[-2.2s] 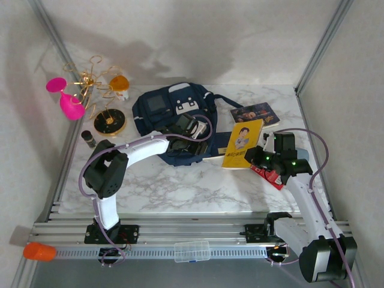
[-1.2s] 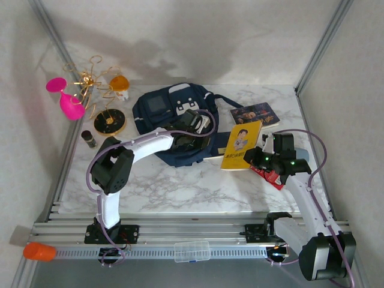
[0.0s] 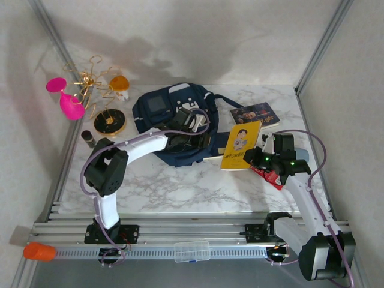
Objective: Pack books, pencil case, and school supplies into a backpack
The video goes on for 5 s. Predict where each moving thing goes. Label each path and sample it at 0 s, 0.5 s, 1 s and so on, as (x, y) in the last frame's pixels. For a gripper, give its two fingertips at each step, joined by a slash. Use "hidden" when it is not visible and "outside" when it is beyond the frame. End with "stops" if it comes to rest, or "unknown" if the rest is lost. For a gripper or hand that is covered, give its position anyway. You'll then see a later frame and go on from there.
navy backpack: (176, 124) (176, 124) (176, 124) (176, 124) (173, 125) (173, 128) (174, 130) (174, 132) (173, 130) stops
yellow book: (241, 146) (241, 146) (241, 146) (234, 146) (215, 148) (191, 149) (183, 136) (178, 133) hidden hidden hidden
left gripper: (211, 137)/(208, 146) (208, 137)/(206, 143) (205, 138)/(205, 142) (200, 131)/(200, 134) (191, 120)/(191, 123) (193, 118)/(192, 121) (190, 116)/(190, 119) (190, 116)/(189, 119) (187, 114)/(186, 119) (188, 129)/(186, 137) (193, 139)/(189, 148)
right gripper: (241, 155)/(243, 158) (241, 155)/(243, 158) (241, 155)/(243, 158) (236, 154)/(238, 157) (220, 155)/(222, 158) (196, 151)/(197, 154) (185, 137)/(187, 140) (184, 140)/(186, 143) (187, 141)/(188, 145) stops

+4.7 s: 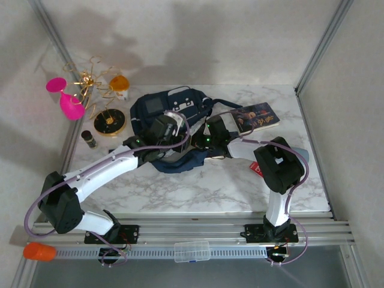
navy backpack: (172, 128) (172, 128) (172, 129) (172, 129) (167, 134) stops
yellow book: hidden hidden (173, 127) hidden (163, 127) hidden hidden hidden hidden hidden hidden
left gripper: (190, 139)/(187, 149) (194, 139)/(191, 148) (188, 130)/(187, 133) (184, 130)/(184, 133) (174, 136)/(173, 142) (186, 134)/(185, 144) (197, 132)/(196, 143) (201, 130)/(201, 142) stops
right gripper: (189, 139)/(190, 144) (189, 139)/(190, 144) (181, 143)/(182, 148) (178, 137)/(179, 142) (193, 142)/(193, 151) (229, 133)/(233, 140) (241, 122)/(245, 131) (241, 120)/(246, 130) (242, 120)/(246, 128) (243, 117)/(246, 123) (251, 113)/(254, 118)

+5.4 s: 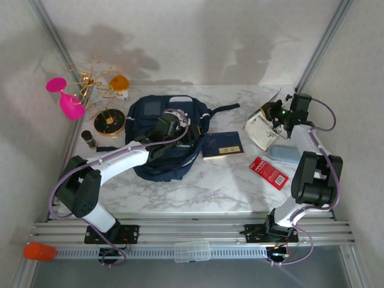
dark book with portrait cover: (263, 121) (254, 131) (254, 134) (251, 134) (246, 134) (242, 135) (239, 135) (237, 130) (235, 125) (222, 125) (206, 127)
left gripper: (199, 127)/(199, 139) (197, 128)/(197, 141) (211, 134)/(209, 145) (222, 134)/(220, 145) (227, 134)/(225, 144) (227, 136)/(225, 146) (225, 136)/(224, 146) (218, 130)/(217, 139) (211, 124)/(210, 132) (202, 124)/(201, 132) (193, 126)/(192, 135)
right gripper: (261, 109)/(264, 113) (257, 130)/(262, 139) (264, 126)/(269, 135) (259, 118)/(266, 128) (251, 117)/(259, 127) (247, 121)/(256, 132) (243, 124)/(253, 134) (244, 121)/(251, 128) (245, 119)/(248, 122) (232, 121)/(237, 127) (215, 125)/(225, 134)

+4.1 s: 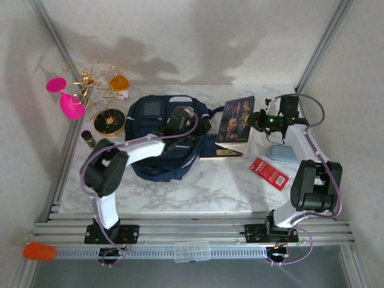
dark book with portrait cover: (235, 124) (219, 125) (203, 127) (194, 127) (197, 126) (200, 124) (213, 126) (230, 127) (230, 132) (227, 138) (219, 142)
left gripper: (209, 122)/(208, 131) (200, 124)/(199, 133) (191, 127)/(190, 135) (187, 127)/(185, 135) (190, 126)/(188, 133) (193, 126)/(191, 130) (194, 137)/(192, 144) (194, 151)/(191, 162) (197, 145)/(195, 154) (202, 135)/(201, 140) (203, 128)/(203, 131)
right gripper: (245, 118)/(248, 121) (229, 122)/(235, 128) (212, 126)/(222, 135) (203, 130)/(214, 140) (205, 133)/(214, 140) (208, 136)/(213, 141) (220, 138)/(223, 142) (234, 139)/(236, 142) (234, 143)/(237, 146) (232, 149)/(234, 151) (225, 152)/(228, 155)

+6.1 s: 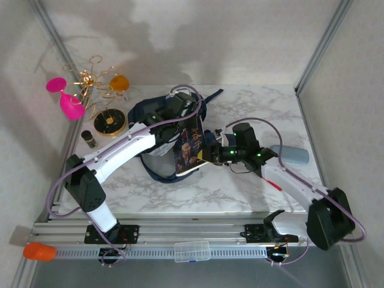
navy backpack: (169, 134) (168, 134) (167, 134) (166, 131) (165, 133) (162, 136) stops
dark book with portrait cover: (190, 146) (173, 136) (166, 138) (166, 132) (167, 130) hidden hidden hidden hidden hidden hidden
left gripper: (197, 121)/(197, 124) (192, 120)/(191, 123) (189, 120)/(189, 123) (185, 122)/(185, 125) (184, 126)/(183, 130) (180, 140)/(179, 145) (191, 129)/(189, 142) (218, 124)/(215, 134) (228, 133)/(221, 140) (224, 134)/(217, 142) (223, 158)/(218, 166)
right gripper: (197, 156)/(199, 158) (178, 145)/(182, 148) (177, 142)/(181, 149) (179, 136)/(181, 142) (181, 137)/(183, 144) (196, 141)/(198, 149) (220, 151)/(223, 158) (234, 159)/(239, 167) (231, 158)/(238, 167) (232, 151)/(238, 159) (233, 138)/(238, 146)

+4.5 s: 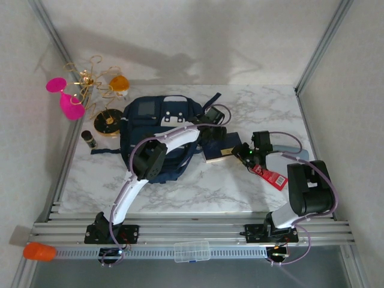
navy book with yellow label: (223, 147) (224, 152) (225, 153) (225, 153) (225, 153) (225, 152) (224, 152) (225, 149) (220, 137) (206, 138) (205, 136)
left gripper: (224, 134)/(217, 142) (223, 158)/(218, 166) (223, 157)/(220, 164) (222, 158)/(218, 166) (221, 159)/(217, 167) (220, 160)/(216, 168) (220, 160)/(216, 168) (217, 151)/(215, 163) (194, 136)/(196, 148) (201, 134)/(198, 145) (203, 133)/(200, 145)
right gripper: (232, 151)/(238, 159) (233, 138)/(238, 146) (232, 148)/(235, 156) (231, 151)/(234, 158) (230, 153)/(234, 159) (230, 156)/(233, 161) (231, 157)/(233, 161) (230, 152)/(233, 155) (226, 141)/(227, 143) (213, 139)/(214, 141) (211, 136)/(213, 138)

